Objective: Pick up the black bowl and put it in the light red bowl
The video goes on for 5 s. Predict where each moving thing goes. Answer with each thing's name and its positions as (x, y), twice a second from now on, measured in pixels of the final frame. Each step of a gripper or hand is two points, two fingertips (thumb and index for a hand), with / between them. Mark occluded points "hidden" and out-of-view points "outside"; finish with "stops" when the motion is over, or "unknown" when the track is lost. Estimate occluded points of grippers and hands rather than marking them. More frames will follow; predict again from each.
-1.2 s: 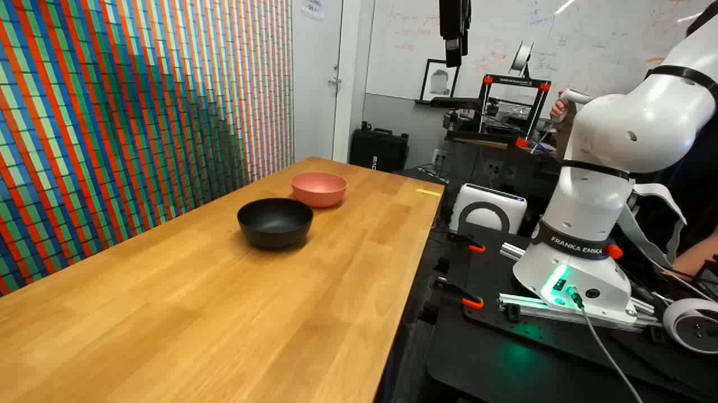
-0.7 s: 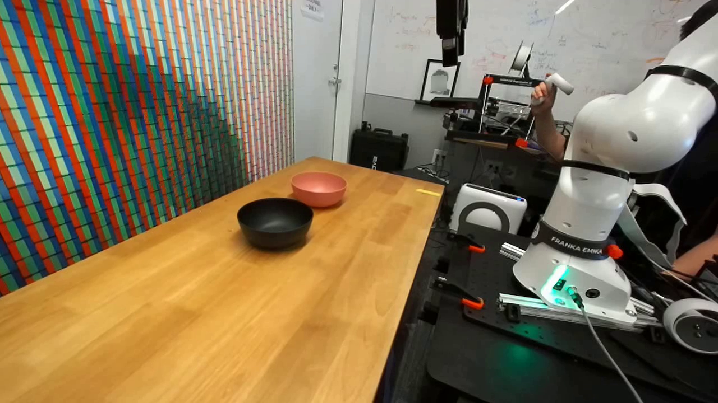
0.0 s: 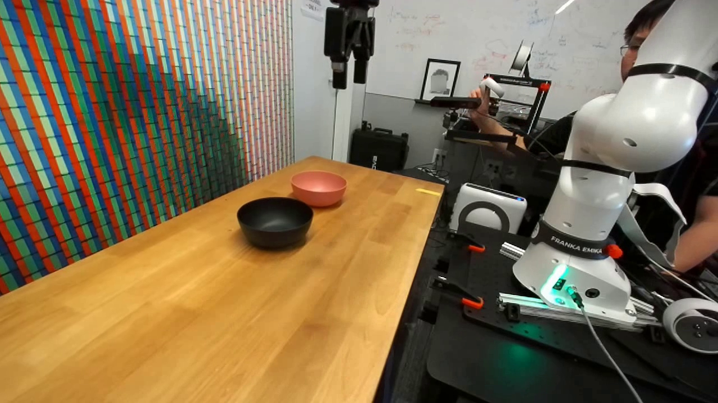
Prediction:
black bowl: (275, 223) (275, 223) (275, 223) (275, 223) (276, 222) (277, 222) (279, 218) (282, 213) (290, 187) (309, 147) (325, 146)
human hand: (487, 90)/(480, 87) (463, 111)/(455, 108) (448, 122)/(441, 120) (445, 132)/(437, 132) (447, 134)/(439, 134) (449, 137)/(440, 136) (453, 131)/(444, 130) (458, 120)/(449, 119) (468, 113)/(459, 112) (472, 113)/(463, 112) (464, 116)/(455, 114)
gripper: (359, 83)/(341, 89) (300, 132)/(275, 140) (267, 176)/(234, 188) (268, 196)/(237, 213) (272, 218)/(244, 239) (275, 232)/(258, 248) (262, 224)/(260, 225) (261, 220)/(260, 221) (264, 209)/(263, 210) (286, 143)/(285, 143) (305, 146)/(303, 147)

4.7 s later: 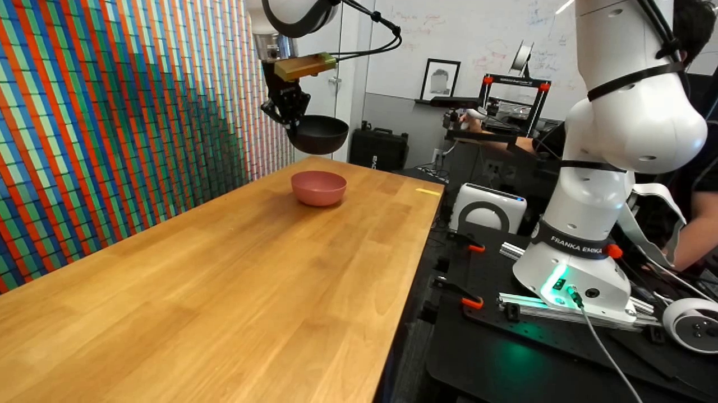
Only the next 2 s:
black bowl: (317, 134) (328, 152) (324, 160) (320, 185) (320, 185)
human hand: (471, 114)/(462, 113) (461, 116)/(452, 115) (455, 118)/(447, 118) (459, 113)/(450, 112) (471, 85)/(463, 78)
gripper: (294, 137)/(293, 137) (307, 154)/(305, 155) (302, 163)/(301, 163) (301, 158)/(288, 164) (296, 143)/(269, 153)

